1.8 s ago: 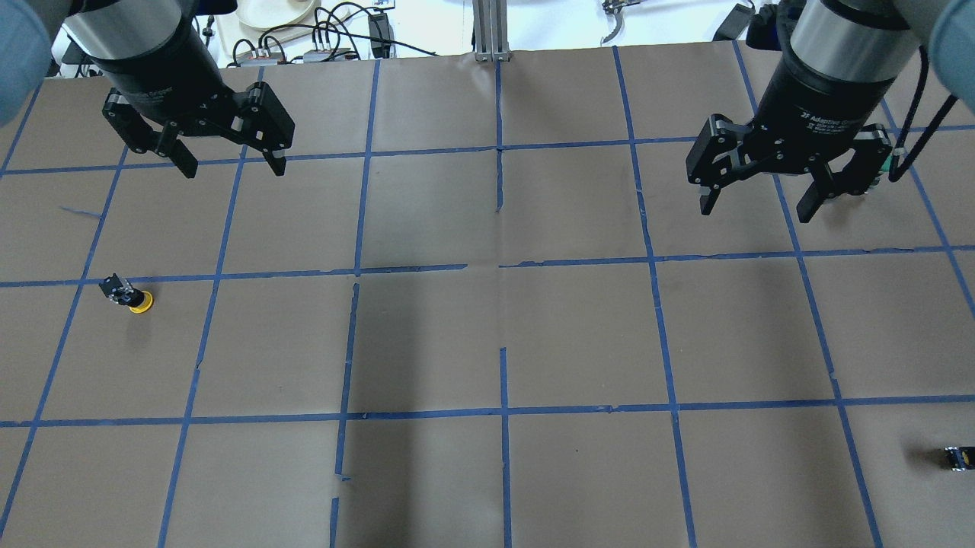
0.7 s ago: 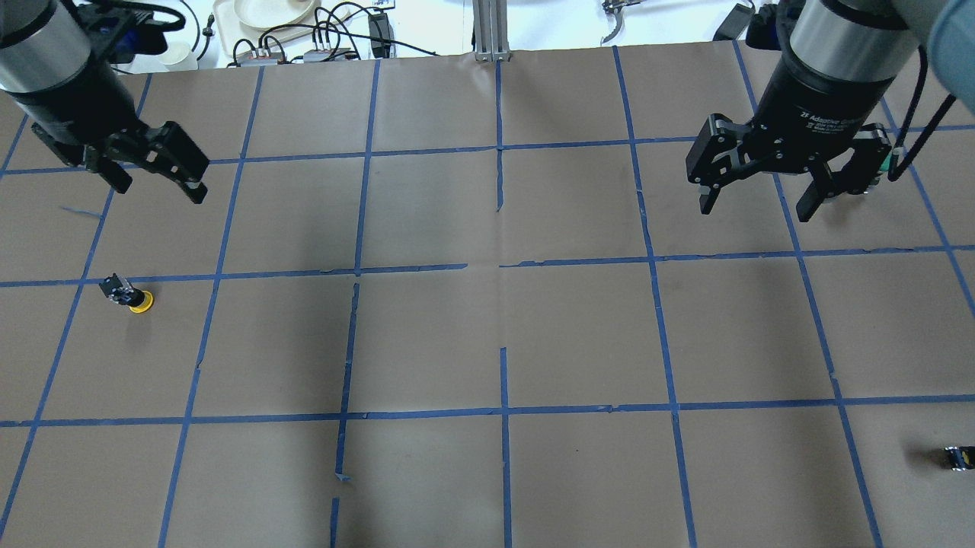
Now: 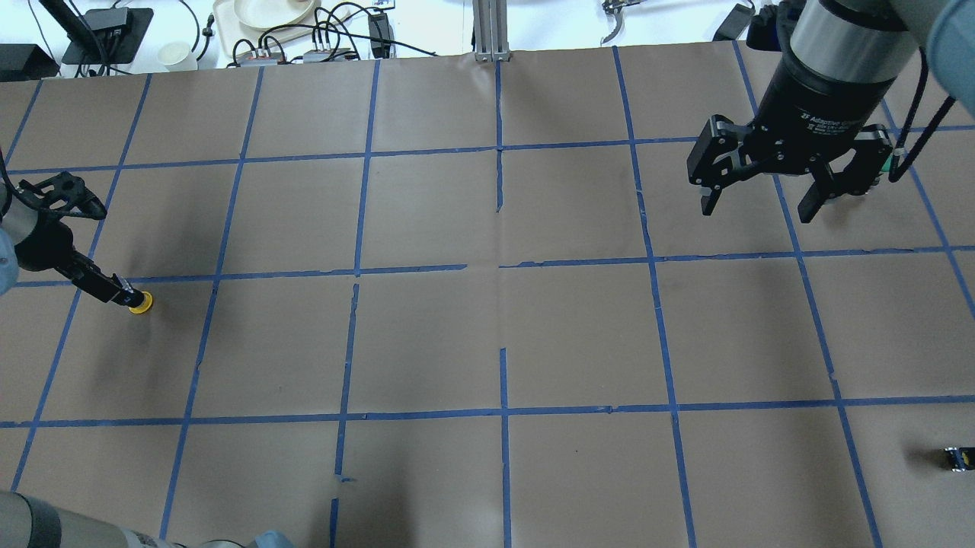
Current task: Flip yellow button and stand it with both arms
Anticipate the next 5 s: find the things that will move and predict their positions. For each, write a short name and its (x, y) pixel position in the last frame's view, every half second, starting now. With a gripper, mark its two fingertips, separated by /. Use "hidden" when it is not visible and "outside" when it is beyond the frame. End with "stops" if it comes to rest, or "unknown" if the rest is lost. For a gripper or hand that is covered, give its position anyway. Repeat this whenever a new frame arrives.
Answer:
yellow push button: (128, 295) (128, 295) (127, 283) (218, 248) (298, 226) (380, 202) (471, 159) (520, 138) stops
robot's left gripper: (88, 266)/(121, 295) (109, 278)/(129, 301) (114, 270)/(126, 284) (197, 237)/(211, 246) (309, 231)/(319, 230) (416, 182)/(420, 169) (490, 150)/(490, 131) (511, 150)/(510, 130) stops
robot's right gripper: (709, 210)/(800, 216) (709, 210)/(800, 217) (709, 210)/(799, 216) (711, 198)/(800, 204) (706, 178)/(791, 188) (637, 131)/(702, 175) (583, 59)/(620, 136) (556, 54)/(580, 142) (551, 71)/(574, 159) (548, 83)/(569, 170) (537, 101)/(559, 187)

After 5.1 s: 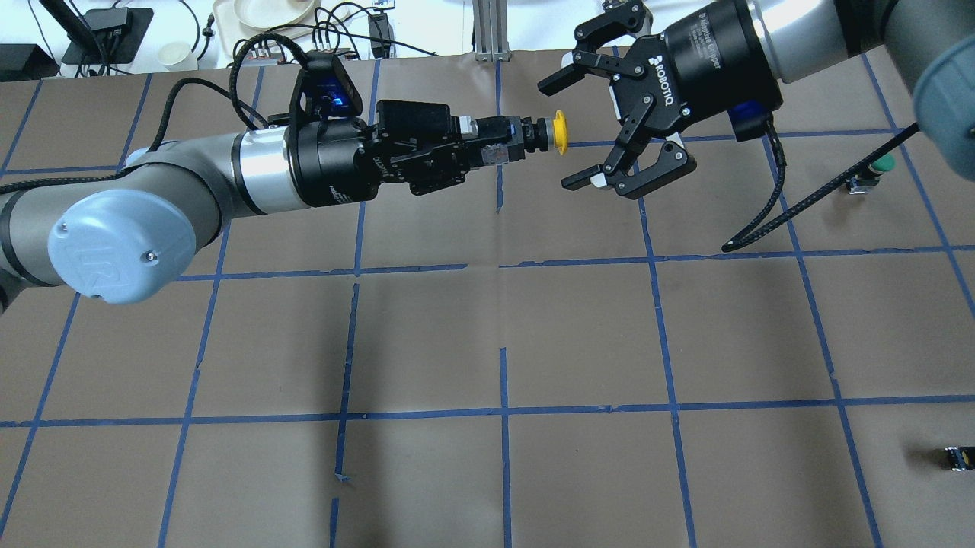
yellow push button: (521, 139) (521, 137) (523, 135) (524, 130) (574, 131) (631, 132) (693, 155) (759, 192) (871, 220) (893, 233) (890, 243)
robot's left gripper: (511, 148)/(510, 129) (511, 148)/(510, 129) (512, 148)/(510, 129) (511, 148)/(509, 127) (493, 152)/(488, 106) (477, 154)/(481, 103) (421, 196)/(449, 158) (318, 210)/(371, 198) (231, 183)/(303, 181) (225, 173)/(301, 172) (222, 169)/(297, 162)
robot's right gripper: (536, 103)/(557, 188) (533, 115)/(548, 178) (532, 127)/(541, 165) (535, 121)/(544, 159) (546, 115)/(554, 153) (624, 105)/(634, 142) (719, 139)/(741, 166) (797, 192)/(824, 198) (881, 210)/(900, 198) (931, 235)/(938, 213) (898, 246)/(903, 223)

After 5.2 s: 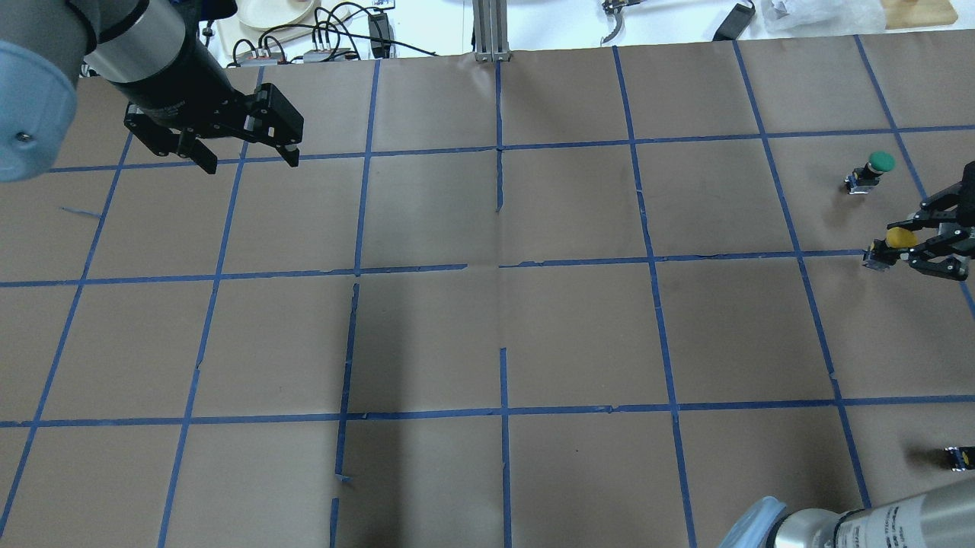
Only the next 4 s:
yellow push button: (888, 248) (896, 261) (903, 274) (909, 285) stops
robot's right gripper: (896, 256)/(901, 233) (908, 275)/(914, 253) (914, 284)/(920, 262) (921, 291)/(938, 249) (939, 245)/outside (885, 203)/(942, 184) (783, 176)/(859, 186) (700, 188)/(785, 202) (707, 214)/(795, 225)

